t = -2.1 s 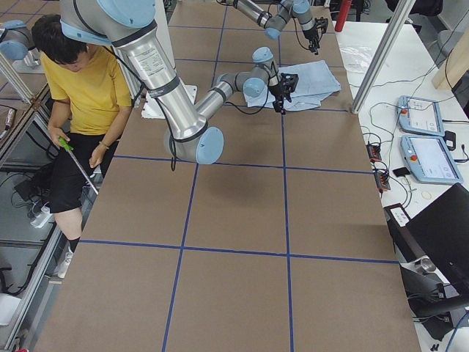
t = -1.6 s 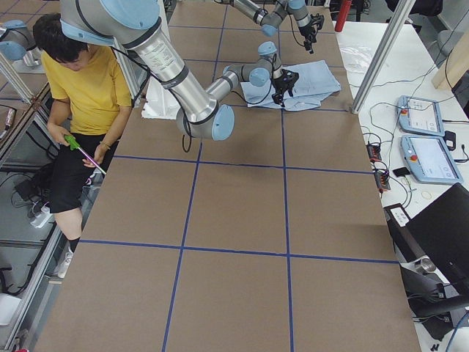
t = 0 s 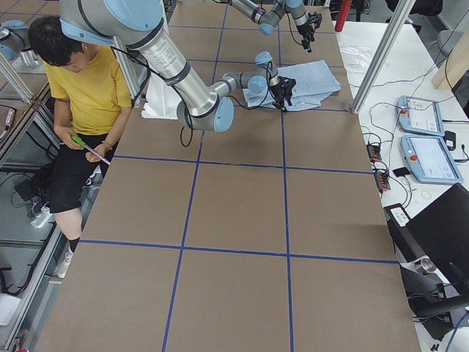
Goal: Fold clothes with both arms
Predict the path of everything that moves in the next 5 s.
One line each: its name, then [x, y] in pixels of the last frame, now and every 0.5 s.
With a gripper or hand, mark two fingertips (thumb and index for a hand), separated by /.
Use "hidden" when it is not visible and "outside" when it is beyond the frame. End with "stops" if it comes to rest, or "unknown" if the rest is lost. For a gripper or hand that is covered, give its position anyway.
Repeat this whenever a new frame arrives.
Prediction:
light blue shirt: [292, 87] [291, 89] [290, 92] [286, 98] [281, 104] stops
hand on the left: [78, 136]/[79, 147] [78, 137]/[79, 148] [78, 137]/[79, 149] [78, 137]/[79, 149] [78, 137]/[80, 149] [77, 137]/[80, 149] [76, 137]/[80, 148] [76, 137]/[79, 148] [70, 137]/[76, 149] [63, 139]/[72, 150] [64, 143]/[70, 151]
robot's right gripper: [290, 106]/[286, 112] [289, 104]/[288, 104] [284, 106]/[284, 107] [270, 119]/[270, 120] [271, 112]/[268, 118] [262, 97]/[260, 107] [243, 102]/[246, 109] [240, 106]/[243, 110] [239, 108]/[241, 110] stops

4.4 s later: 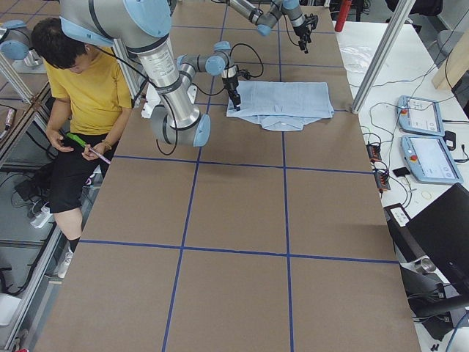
hand on the left: [63, 138]/[73, 150] [64, 142]/[71, 151] [65, 146]/[69, 152] [65, 149]/[67, 153] [65, 149]/[67, 153] [65, 149]/[67, 153] [65, 149]/[67, 153] [65, 149]/[67, 153] [68, 143]/[68, 149] [70, 136]/[68, 144] [72, 131]/[68, 141]
robot's left gripper: [309, 44]/[306, 54] [310, 44]/[306, 54] [309, 44]/[306, 54] [309, 45]/[306, 54] [309, 45]/[306, 54] [306, 47]/[303, 55] [275, 52]/[273, 56] [244, 69]/[243, 75] [236, 79]/[236, 85] [235, 83]/[235, 87] [236, 84]/[236, 84]
robot's right gripper: [236, 108]/[239, 111] [236, 110]/[238, 111] [240, 110]/[240, 110] [240, 119]/[240, 119] [239, 122]/[240, 125] [254, 104]/[253, 116] [260, 89]/[256, 104] stops

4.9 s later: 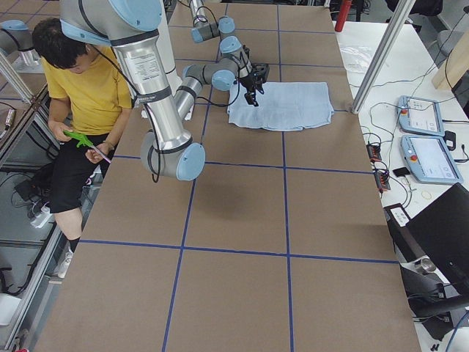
light blue shirt: [280, 106] [280, 106] [280, 106] [280, 106] [280, 106] [280, 106] [280, 106] [278, 105] [268, 104] [258, 103] [248, 102]
green-handled grabber stick: [98, 152] [96, 155] [94, 158] [92, 161] [90, 164] [89, 166] [88, 169] [88, 171] [88, 170] [89, 169] [86, 166]
hand on the left: [73, 131]/[69, 140] [66, 135]/[64, 144] [60, 140]/[59, 149] [58, 143]/[56, 151] [57, 145]/[55, 152] [57, 150]/[53, 157] [59, 156]/[52, 164] [61, 160]/[51, 170] [61, 156]/[50, 170] [61, 152]/[50, 170] [48, 154]/[39, 162]
hand on the right: [91, 150]/[87, 155] [82, 131]/[79, 137] [73, 111]/[70, 118] [76, 124]/[73, 130] [83, 148]/[79, 154] [89, 162]/[86, 167] [95, 164]/[93, 169] [99, 166]/[98, 171] stops
robot's left gripper: [236, 85]/[236, 85] [237, 83]/[237, 83] [237, 83]/[237, 84] [237, 83]/[237, 83] [238, 83]/[238, 83] [238, 83]/[238, 83] [238, 83]/[238, 83] [237, 83]/[237, 83] [237, 82]/[237, 82] [222, 65]/[222, 65] [212, 59]/[212, 59]
robot's right gripper: [261, 91]/[257, 106] [252, 91]/[245, 105] [231, 103]/[224, 109] [229, 107]/[222, 112] [231, 108]/[224, 113] [233, 106]/[227, 112] [234, 108]/[227, 114] [232, 109]/[231, 109] [234, 106]/[234, 106] [219, 88]/[219, 88] [217, 79]/[217, 79]

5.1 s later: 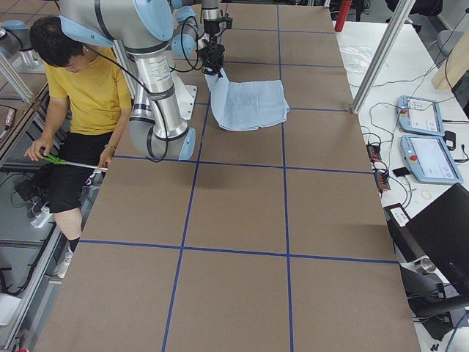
light blue shirt: [246, 102] [253, 104] [258, 104] [263, 104] [266, 103] [270, 102] stops
hand on the left: [45, 154]/[37, 161] [51, 155]/[38, 162] [50, 156]/[41, 163] [48, 157]/[44, 163] [48, 156]/[44, 163] [48, 156]/[45, 162] [53, 155]/[48, 162] stops
robot's left gripper: [215, 61]/[215, 61] [245, 68]/[245, 68] [268, 76]/[268, 76] [279, 80]/[279, 80] [287, 77]/[287, 77] [291, 79]/[291, 79] [290, 76]/[290, 81] [283, 78]/[282, 87] [285, 82]/[284, 91] [302, 76]/[303, 85] [307, 71]/[307, 80]
robot's right gripper: [221, 79]/[221, 79] [251, 86]/[251, 86] [269, 93]/[269, 93] [280, 95]/[280, 95] [286, 95]/[286, 95] [288, 100]/[288, 100] [295, 91]/[290, 100] [295, 88]/[290, 101] [294, 90]/[290, 103] stops

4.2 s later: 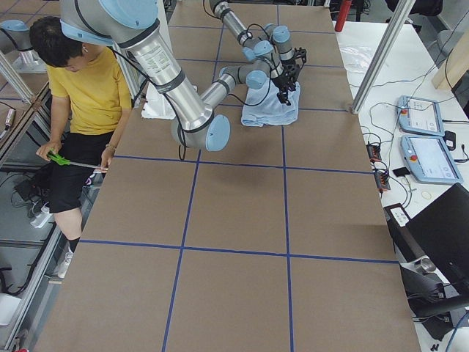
hand on the left: [56, 153]/[49, 161] [54, 154]/[48, 161] [53, 154]/[47, 162] [52, 155]/[46, 162] [53, 155]/[45, 163] [54, 156]/[45, 163] [55, 156]/[44, 163] [52, 149]/[40, 155] outside outside outside
robot's left gripper: [293, 79]/[293, 88] [306, 73]/[307, 83] [302, 67]/[301, 76] [294, 61]/[293, 69] [294, 61]/[293, 69] [294, 61]/[293, 69] [290, 57]/[288, 64] [277, 34]/[272, 42] [275, 4]/[269, 13] outside/[270, 2] outside
robot's right gripper: [294, 91]/[289, 105] [293, 93]/[289, 106] [283, 94]/[279, 108] [259, 100]/[254, 114] [251, 109]/[246, 122] [251, 105]/[247, 118] [269, 102]/[265, 116] [295, 118]/[295, 133] [288, 170]/[293, 190] [249, 215]/[250, 239] [239, 219]/[238, 245]

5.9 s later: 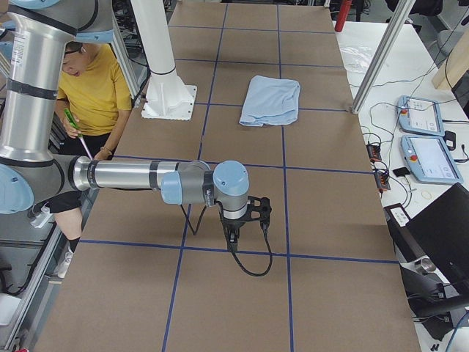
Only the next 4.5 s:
green-handled grabber stick: [86, 148] [88, 160] [90, 172] [89, 175] [88, 174] [86, 173] [86, 174] stops
hand on the left: [78, 121]/[79, 134] [79, 129]/[80, 140] [80, 137]/[81, 147] [80, 141]/[79, 150] [79, 142]/[77, 151] [77, 144]/[74, 153] [79, 145]/[75, 154] [83, 147]/[77, 155] stops
hand on the right: [95, 159]/[94, 166] [95, 165]/[95, 172] [96, 170]/[96, 177] [96, 172]/[96, 180] stops

